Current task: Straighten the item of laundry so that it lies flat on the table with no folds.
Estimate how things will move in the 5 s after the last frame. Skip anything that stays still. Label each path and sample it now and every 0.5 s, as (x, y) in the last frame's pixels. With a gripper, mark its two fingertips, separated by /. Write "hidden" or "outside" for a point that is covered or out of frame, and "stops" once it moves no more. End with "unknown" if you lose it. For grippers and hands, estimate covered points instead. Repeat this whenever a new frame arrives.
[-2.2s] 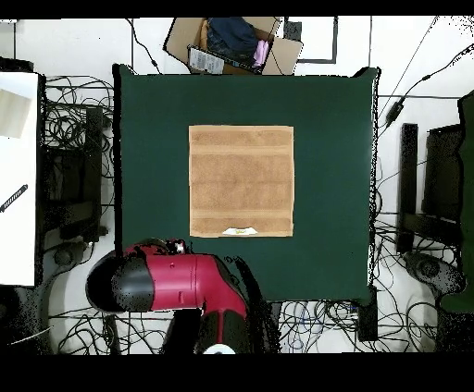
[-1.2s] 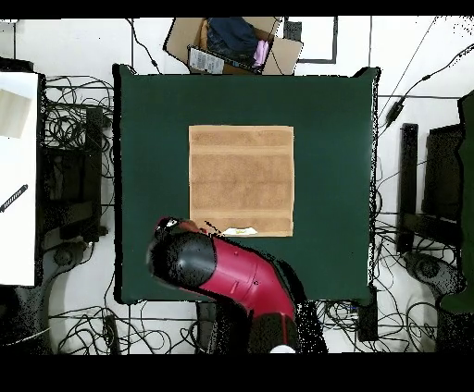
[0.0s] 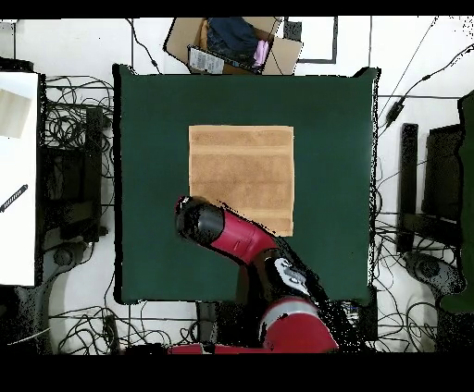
robot gripper: (199, 202)/(211, 210) (188, 200)/(201, 208) (179, 199)/(192, 206) (191, 191)/(204, 199) (209, 183)/(222, 192) (222, 176)/(234, 185) (222, 168)/(233, 177) (218, 161)/(229, 169) (219, 160)/(229, 168) (220, 160)/(227, 165) (222, 159)/(225, 162)

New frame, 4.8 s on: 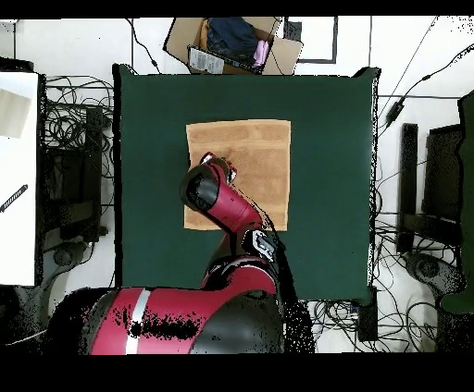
tan towel: (237, 175) (237, 175) (231, 173) (213, 167) (208, 166) (203, 170) (198, 179) (195, 181) (180, 189) (203, 188) (221, 186)
robot gripper: (221, 160)/(225, 163) (222, 158)/(226, 161) (215, 159)/(218, 162) (196, 156)/(200, 159) (193, 158)/(197, 161) (190, 165)/(193, 168) (187, 177)/(190, 180) (184, 180)/(187, 183) (174, 190)/(177, 193) (197, 191)/(200, 194) (214, 190)/(217, 194)

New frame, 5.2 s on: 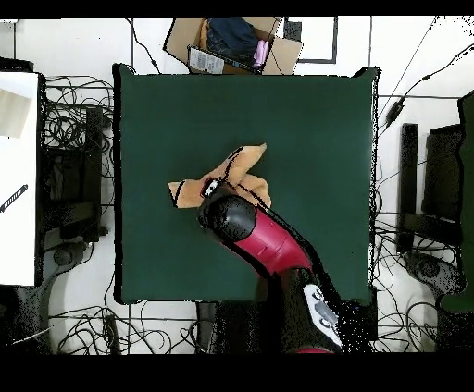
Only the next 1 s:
robot gripper: (218, 190)/(221, 194) (214, 196)/(217, 200) (211, 200)/(214, 204)

